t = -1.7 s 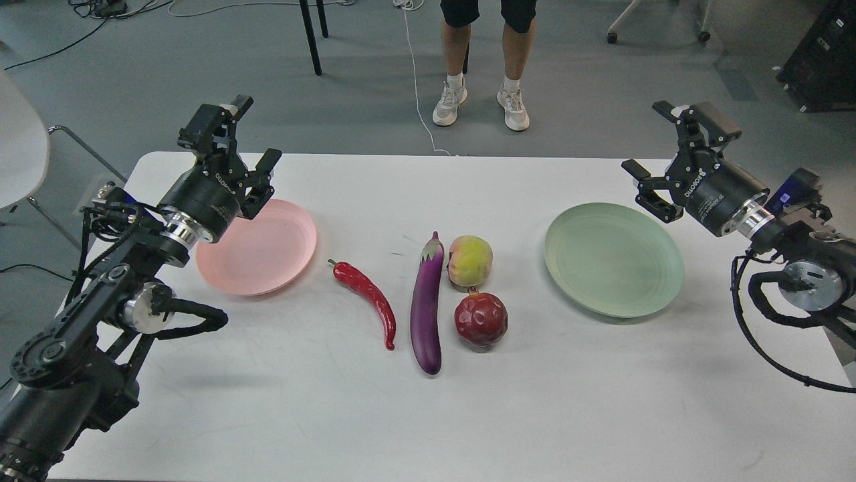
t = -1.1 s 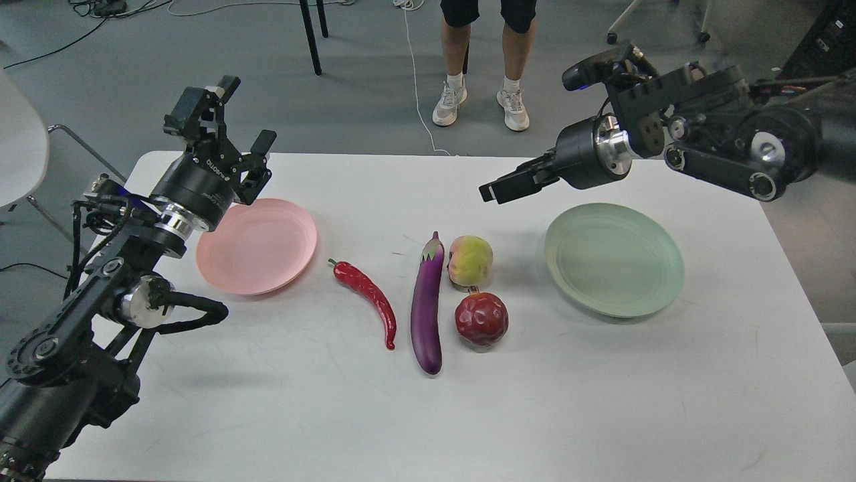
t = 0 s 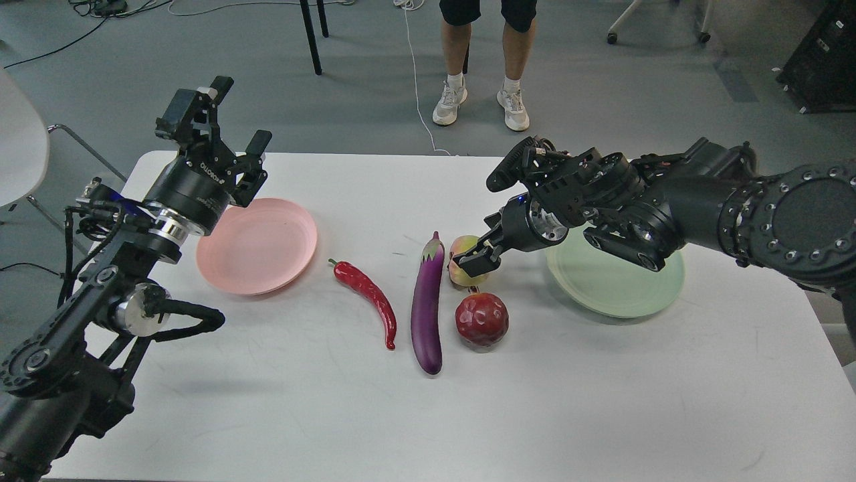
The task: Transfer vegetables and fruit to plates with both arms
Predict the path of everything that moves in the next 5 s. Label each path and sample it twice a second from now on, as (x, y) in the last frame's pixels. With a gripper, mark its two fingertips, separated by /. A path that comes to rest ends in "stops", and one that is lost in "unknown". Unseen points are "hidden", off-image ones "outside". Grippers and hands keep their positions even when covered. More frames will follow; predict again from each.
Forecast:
yellow-green peach: (469, 261) (469, 255) (565, 192) (628, 204) (636, 221) (633, 226) (631, 229) hidden hidden (631, 229) (631, 229)
dark red pomegranate: (481, 319) (481, 319) (481, 319) (481, 319) (481, 319) (481, 319) (481, 319) (481, 319) (481, 319) (497, 271) (555, 250)
robot's right gripper: (459, 262)/(487, 229) (471, 260)/(481, 247) (542, 180)/(554, 166) (631, 222)/(646, 208) (624, 238)/(655, 210) (576, 197)/(611, 164) (472, 293)/(497, 250) (468, 320)/(490, 277) (472, 328)/(484, 302) (474, 301)/(483, 283) (581, 227)/(593, 209)

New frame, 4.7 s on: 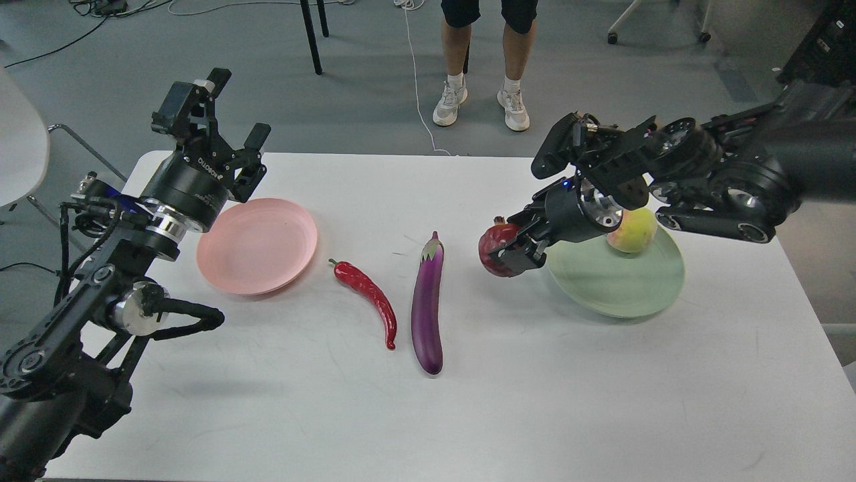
dark red pomegranate: (504, 249) (593, 251) (620, 272) (622, 285) (604, 283) (609, 285) (615, 286) (615, 287) (614, 286) (612, 285) (607, 283)
robot's left gripper: (230, 74)/(270, 125) (237, 77)/(276, 127) (235, 75)/(275, 126) (233, 75)/(272, 126) (325, 122)/(329, 162) (379, 259)/(335, 252) (383, 264)/(335, 263) (386, 286)/(338, 286) (380, 289)/(333, 291) (390, 282)/(343, 286) (371, 284)/(363, 284)
robot's right gripper: (500, 250)/(510, 232) (598, 247)/(612, 228) (604, 275)/(631, 238) (569, 130)/(603, 139) (663, 63)/(623, 120) (676, 93)/(634, 146) (675, 98)/(634, 151) (672, 102)/(631, 155) (674, 111)/(634, 163) stops

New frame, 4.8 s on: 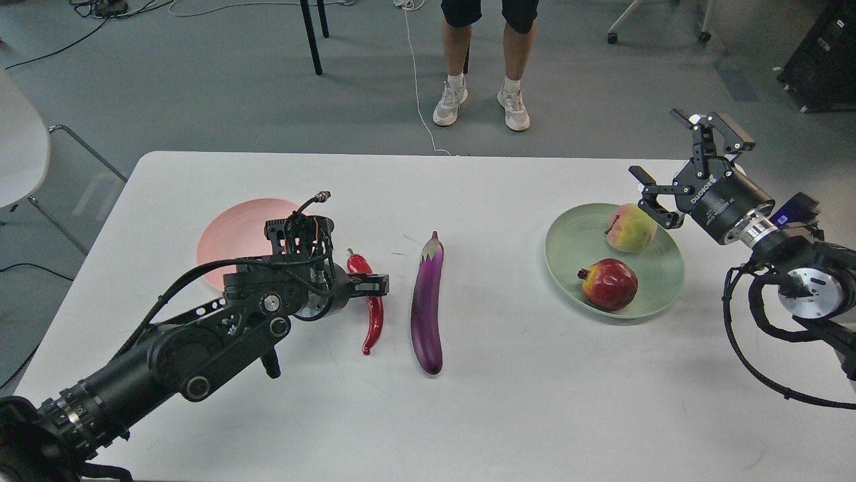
red chili pepper: (370, 296) (360, 280) (290, 231) (257, 230) (252, 245) (271, 251) stops
robot's left gripper: (375, 284)/(362, 285) (375, 268)/(370, 268) (314, 189)/(308, 190) (267, 226)/(258, 224) (272, 237)/(243, 232) (276, 228)/(235, 220) (401, 223)/(354, 209) (447, 275)/(400, 263) (448, 288)/(401, 274) (447, 292)/(400, 280) (433, 292)/(418, 288)
robot's right gripper: (674, 113)/(634, 165) (674, 113)/(634, 165) (673, 114)/(633, 166) (671, 116)/(632, 168) (677, 115)/(637, 167) (677, 115)/(637, 167) (678, 120)/(638, 171) (683, 123)/(643, 174) (683, 121)/(642, 172) (697, 118)/(656, 170) (698, 118)/(657, 170)

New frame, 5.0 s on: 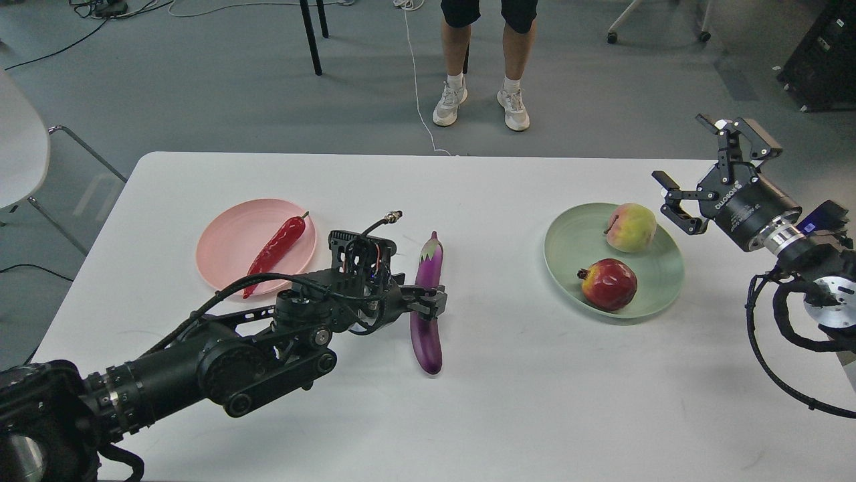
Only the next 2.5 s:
long purple eggplant: (427, 305) (413, 272) (308, 250) (225, 238) (233, 252) (221, 248)
robot's left gripper: (432, 293)/(419, 289) (423, 268)/(417, 266) (285, 214)/(278, 211) (239, 232)/(224, 227) (253, 243)/(218, 234) (264, 238)/(216, 225)

